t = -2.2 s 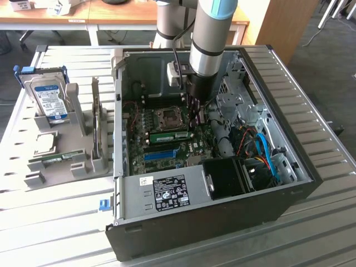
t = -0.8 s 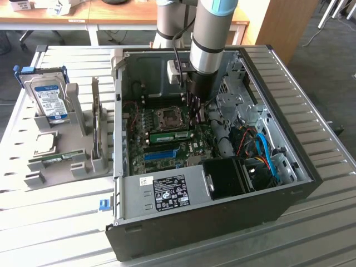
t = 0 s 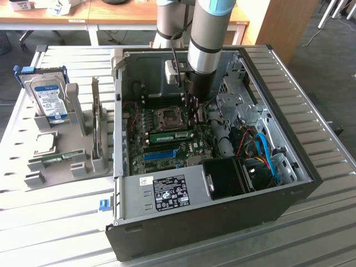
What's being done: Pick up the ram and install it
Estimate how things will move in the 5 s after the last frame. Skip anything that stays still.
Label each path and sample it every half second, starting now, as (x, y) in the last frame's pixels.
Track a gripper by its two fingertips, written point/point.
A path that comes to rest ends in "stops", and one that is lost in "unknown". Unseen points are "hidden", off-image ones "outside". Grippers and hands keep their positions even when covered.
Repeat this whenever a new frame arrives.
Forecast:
black robot gripper: (190, 130)/(189, 128) (186, 130)/(185, 129) (182, 131)/(181, 129) (179, 131)/(178, 129) (176, 131)/(175, 130) (173, 132)/(173, 130) (170, 132)/(170, 130) (167, 132)/(167, 131) (165, 133)/(165, 131) stops

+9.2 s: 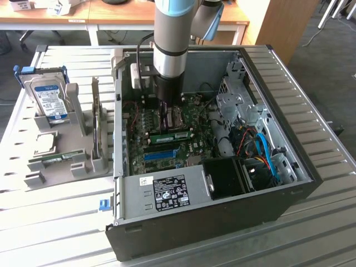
black robot gripper: (164, 135)/(164, 133) (164, 133)/(164, 131) (164, 131)/(164, 129) (165, 127)/(165, 125) (165, 124)/(165, 122) (165, 120)/(165, 118) (165, 115)/(165, 113) (166, 111)/(166, 109) (166, 107)/(166, 106) (166, 104)/(166, 103) (167, 101)/(167, 99)

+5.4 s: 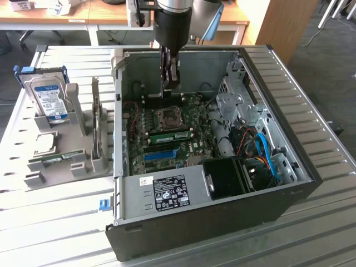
black robot gripper: (167, 98)/(167, 97) (167, 98)/(167, 97) (170, 98)/(170, 96) (173, 98)/(173, 96) (177, 98)/(177, 96) stops

